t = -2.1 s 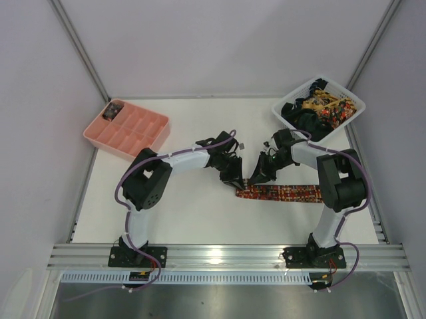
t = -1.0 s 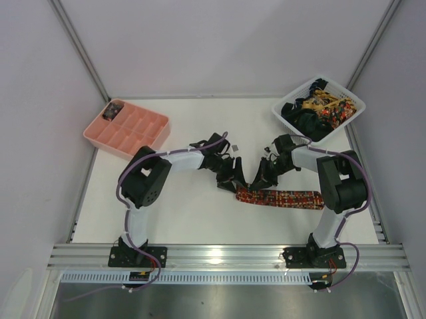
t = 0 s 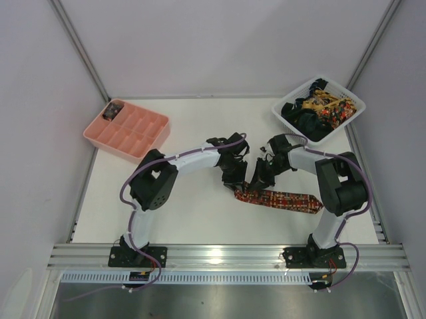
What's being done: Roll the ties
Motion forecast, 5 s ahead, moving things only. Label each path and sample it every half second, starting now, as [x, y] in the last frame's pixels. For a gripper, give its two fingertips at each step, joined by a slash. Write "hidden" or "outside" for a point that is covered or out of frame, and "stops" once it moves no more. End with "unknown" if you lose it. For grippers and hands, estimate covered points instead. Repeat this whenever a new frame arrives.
red patterned tie: [278, 200] [275, 200] [277, 203] [279, 207] [281, 210] [283, 210] [283, 210] [281, 209] stops
robot's left gripper: [238, 192]/[243, 192] [236, 191]/[240, 192] [240, 190]/[248, 192] [246, 189]/[254, 190] [248, 191]/[256, 192] [248, 191]/[256, 192] [249, 191]/[257, 193] [243, 192]/[252, 194] [234, 182]/[243, 183] [232, 192]/[233, 192] [239, 207]/[240, 207]
robot's right gripper: [248, 190]/[248, 190] [244, 190]/[244, 190] [247, 194]/[247, 194] [249, 197]/[249, 197] [255, 199]/[256, 199] [258, 186]/[265, 190] [256, 182]/[265, 189] [253, 183]/[261, 190] [249, 182]/[257, 189] [252, 165]/[257, 169] [255, 173]/[255, 174]

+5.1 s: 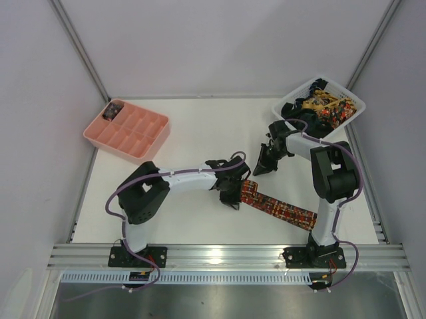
red patterned tie: [278, 208] [278, 208] [278, 209] [278, 210] [278, 209] [279, 210] [278, 206] [273, 194] [270, 183] stops
robot's left gripper: [237, 208]/[238, 208] [238, 202]/[238, 202] [240, 201]/[240, 201] [240, 202]/[240, 202] [224, 210]/[226, 210] [218, 189]/[220, 190] [216, 183]/[219, 184] [207, 177]/[210, 177] [226, 154]/[226, 154] [239, 163]/[239, 163] [241, 175]/[241, 175]
robot's right gripper: [254, 174]/[255, 174] [250, 181]/[250, 181] [250, 184]/[250, 184] [244, 189]/[244, 189] [251, 174]/[252, 175] [276, 200]/[283, 203] [280, 213]/[290, 218] [276, 187]/[287, 191] [264, 182]/[270, 186] [252, 200]/[252, 200] [246, 194]/[246, 194]

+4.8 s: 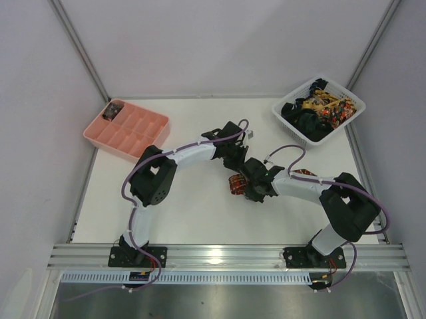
red patterned tie: [270, 183] [268, 179] [267, 178] [266, 177] [265, 185] [264, 189] stops
robot's left gripper: [243, 173]/[243, 173] [239, 180]/[239, 180] [236, 171]/[236, 171] [222, 165]/[223, 165] [207, 179]/[211, 180] [204, 184]/[208, 184] [211, 187]/[214, 186] [213, 186]/[217, 185] [217, 185]/[220, 184] [222, 186]/[225, 184] [217, 187]/[220, 185]
robot's right gripper: [248, 197]/[248, 197] [243, 191]/[243, 191] [252, 199]/[252, 199] [274, 163]/[277, 165] [271, 170]/[279, 173] [263, 168]/[275, 172] [230, 175]/[236, 176] [229, 180]/[230, 180] [234, 186]/[235, 186] [238, 187]/[239, 188] [237, 186]/[239, 187]

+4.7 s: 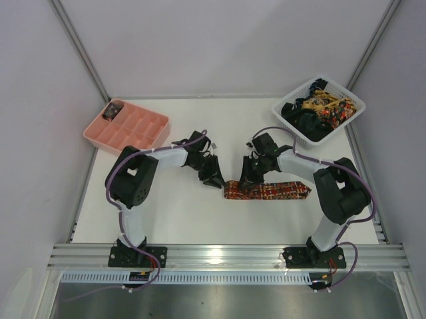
robot's left gripper: [222, 187]/[225, 185] [214, 184]/[221, 182] [215, 188]/[225, 184] [218, 189]/[227, 186] [223, 191]/[232, 187] [230, 191]/[232, 190] [230, 190]/[231, 190] [225, 192]/[234, 189] [222, 192]/[234, 188] stops
robot's right gripper: [238, 187]/[239, 187] [233, 179]/[243, 181] [237, 182]/[238, 182] [234, 188]/[234, 188] [234, 188]/[234, 188] [234, 189]/[234, 189] [234, 188]/[234, 188] [239, 181]/[247, 184] [237, 186]/[246, 191] [235, 187]/[243, 192] [234, 188]/[236, 190]

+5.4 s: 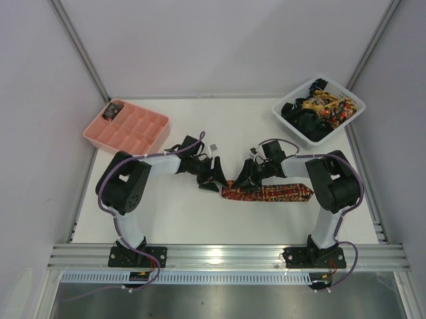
robot's left gripper: [219, 190]/[229, 187] [224, 190]/[231, 186] [228, 188]/[232, 183] [228, 186]/[229, 183] [222, 186]/[225, 185] [227, 188]/[232, 189] [225, 189]/[230, 190] [223, 185]/[228, 186] [224, 184]/[229, 185] [230, 182]/[235, 183] [239, 176]/[246, 177]

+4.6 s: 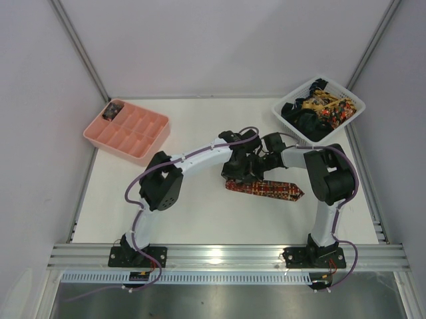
red patterned tie: [264, 189] [258, 188] [243, 186] [240, 186] [241, 186] [244, 189] [247, 193] stops
robot's left gripper: [230, 181]/[236, 182] [240, 178]/[248, 179] [235, 189]/[242, 191] [230, 171]/[240, 172] [202, 197]/[215, 192] [208, 197]/[220, 190] [211, 198]/[222, 191] [215, 196]/[226, 190] [211, 203]/[223, 196] [214, 202]/[226, 194] [217, 204]/[229, 197]
robot's right gripper: [236, 182]/[236, 182] [238, 183]/[238, 183] [242, 185]/[242, 185] [242, 175]/[242, 175] [235, 180]/[235, 180] [238, 190]/[238, 190] [241, 187]/[241, 187] [234, 189]/[234, 189] [233, 190]/[233, 190] [234, 191]/[234, 191] [233, 187]/[233, 187]

